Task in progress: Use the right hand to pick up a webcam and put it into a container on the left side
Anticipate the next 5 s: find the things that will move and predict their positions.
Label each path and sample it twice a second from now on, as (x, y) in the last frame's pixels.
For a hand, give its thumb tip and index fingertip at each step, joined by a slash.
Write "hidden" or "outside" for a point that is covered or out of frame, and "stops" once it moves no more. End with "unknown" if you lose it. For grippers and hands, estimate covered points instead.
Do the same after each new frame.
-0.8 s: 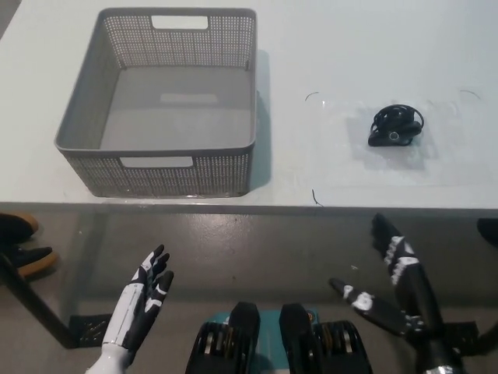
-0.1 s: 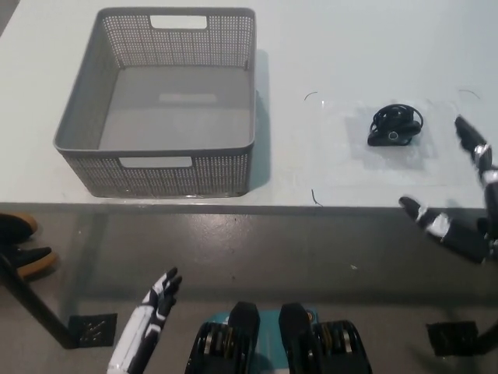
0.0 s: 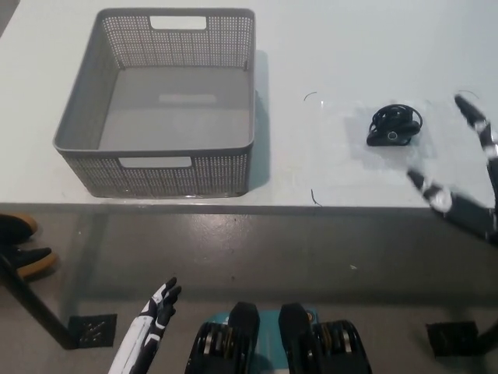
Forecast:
black webcam with coiled cable: (395, 127) (395, 127) (395, 127) (395, 127) (392, 127) (389, 127) (392, 117) (394, 98) hidden (168, 0) (155, 25)
left robot hand: (171, 306)/(174, 278) (170, 309)/(174, 281) (167, 309)/(170, 281) (163, 306)/(166, 277) (166, 301)/(167, 272) (167, 296)/(167, 266) (164, 285)/(165, 256) (161, 282)/(162, 253) (166, 288)/(161, 258) (165, 295)/(165, 266) (167, 298)/(169, 271)
right robot hand: (409, 171)/(456, 96) (375, 72)/(398, 13) (360, 80)/(385, 34) (365, 116)/(389, 78) (370, 132)/(387, 98) (375, 145)/(385, 115) (381, 134)/(389, 105) (383, 115)/(389, 85) (355, 22)/(364, 16) (219, 7)/(227, 0) (145, 42)/(154, 12)

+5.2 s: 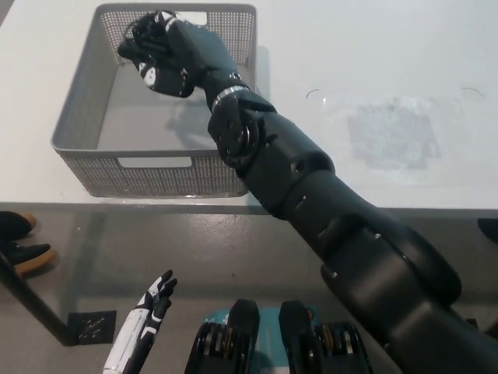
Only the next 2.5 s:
black webcam with coiled cable: (146, 41) (154, 122) (145, 94) stops
left robot hand: (168, 298)/(170, 271) (174, 291)/(175, 261) (176, 292)/(176, 262) (176, 290)/(176, 262) (171, 288)/(174, 261) (157, 259)/(157, 239)
right robot hand: (139, 64)/(149, 20) (152, 108)/(157, 37) (169, 85)/(191, 22) (214, 94)/(258, 40) (302, 206)/(349, 139) (353, 265)/(401, 201)

